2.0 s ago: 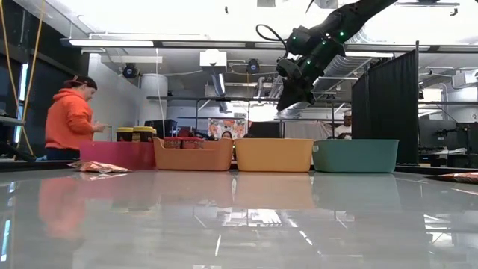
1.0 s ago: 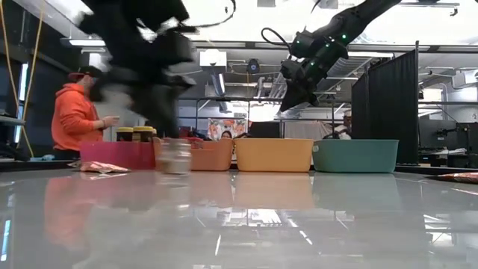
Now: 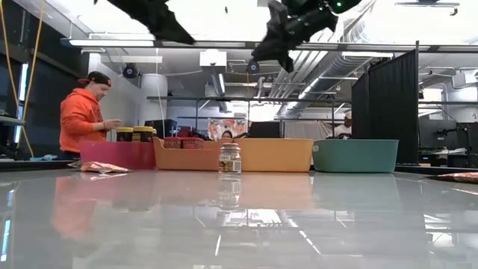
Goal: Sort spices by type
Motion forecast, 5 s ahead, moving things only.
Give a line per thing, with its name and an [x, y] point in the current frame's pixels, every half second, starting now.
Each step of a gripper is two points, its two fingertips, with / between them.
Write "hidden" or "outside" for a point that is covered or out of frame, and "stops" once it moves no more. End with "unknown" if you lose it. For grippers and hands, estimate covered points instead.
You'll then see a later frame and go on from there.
small glass spice jar: [230, 158] [230, 158] [230, 158] [244, 152] [280, 134] [315, 117] [349, 130] hidden hidden hidden hidden
robot's left gripper: [196, 44]/[196, 44] [171, 43]/[171, 43] [171, 46]/[171, 46] [172, 52]/[172, 52] [171, 54]/[171, 54] [174, 62]/[174, 62] [183, 58]/[183, 58] [185, 56]/[185, 56] [185, 56]/[185, 56] [184, 56]/[184, 56] [188, 43]/[188, 43]
robot's right gripper: [253, 55]/[254, 59] [225, 79]/[232, 93] [227, 142]/[231, 148] [227, 160]/[230, 162] [233, 155]/[233, 157] [294, 111]/[296, 116] [344, 130]/[356, 131] [353, 157]/[366, 154] [350, 156]/[363, 153] [343, 133]/[356, 130] [283, 95]/[292, 104]

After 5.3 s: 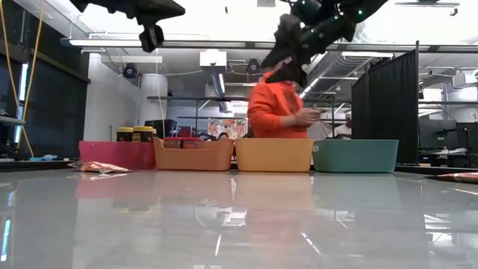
robot's left gripper: [184, 11]/[184, 11] [176, 18]/[176, 18] [155, 16]/[155, 16] [167, 4]/[167, 4] [168, 6]/[168, 6] [173, 9]/[173, 9] [165, 13]/[165, 13] [175, 6]/[175, 6] outside outside outside
robot's right gripper: [262, 68]/[266, 82] [329, 43]/[334, 72] outside outside outside outside [451, 31]/[452, 33] outside outside outside outside

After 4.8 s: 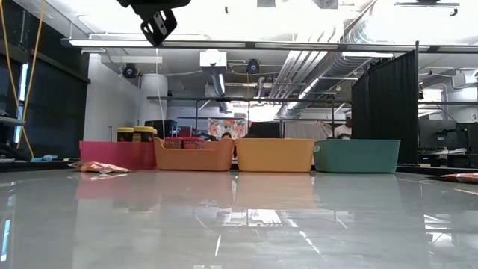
orange seasoning packet: hidden hidden [329, 117] [296, 115] [266, 118] [255, 139] [265, 146] hidden hidden hidden hidden
robot's right gripper: outside outside [323, 78]/[323, 79] [274, 68]/[274, 68] [269, 99]/[269, 99] [253, 123]/[253, 123] [264, 131]/[264, 131] [261, 129]/[272, 136] [277, 122]/[291, 130] [359, 129]/[378, 133] [430, 164]/[460, 160]

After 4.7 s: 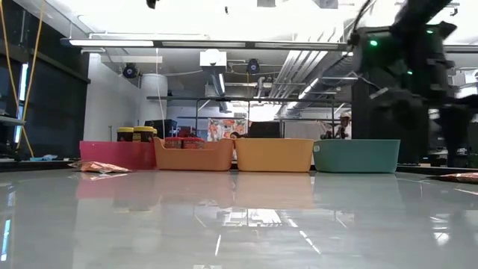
orange seasoning packet: [460, 177] [460, 177] [460, 177] [382, 135] [305, 110] [276, 120] hidden hidden hidden hidden hidden
robot's left gripper: outside outside outside outside outside outside outside outside [181, 6]/[181, 4] [134, 96]/[135, 91] [111, 134]/[104, 135]
robot's right gripper: [421, 155]/[450, 157] [433, 173]/[463, 169] [440, 186]/[461, 184] [405, 159]/[405, 159] [292, 92]/[292, 92] [264, 135]/[264, 135] [258, 151]/[258, 150] [256, 149]/[255, 146] [255, 112]/[257, 112] [260, 55]/[264, 62] [276, 18]/[280, 28]

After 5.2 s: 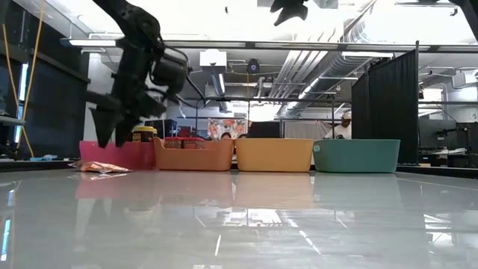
orange seasoning packet: [99, 167] [98, 167] [96, 167] [114, 136] [170, 109] [239, 97] hidden hidden hidden hidden hidden
robot's left gripper: [118, 146]/[103, 146] [130, 168]/[114, 171] [121, 171]/[119, 171] [132, 146]/[132, 146] [189, 80]/[189, 80] [272, 89]/[272, 89] [274, 129]/[274, 129] [272, 130]/[274, 133] [259, 96]/[261, 95] [239, 43]/[239, 43] [206, 119]/[206, 119]
robot's right gripper: [273, 14]/[276, 25] [278, 15]/[281, 26] [278, 13]/[281, 25] [278, 13]/[280, 25] [299, 7]/[303, 17] [308, 5]/[314, 13] [307, 0]/[313, 9] stops

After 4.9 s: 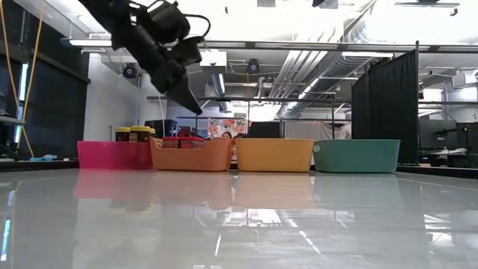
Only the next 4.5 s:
robot's left gripper: [202, 111]/[202, 111] [216, 138]/[216, 138] [221, 144]/[221, 144] [225, 133]/[225, 133] [156, 71]/[156, 71] outside outside outside stops
robot's right gripper: [307, 1]/[314, 8] outside/[312, 7] outside/[309, 6] outside/[309, 6] outside/[302, 6] [281, 10]/[286, 18] outside outside outside outside

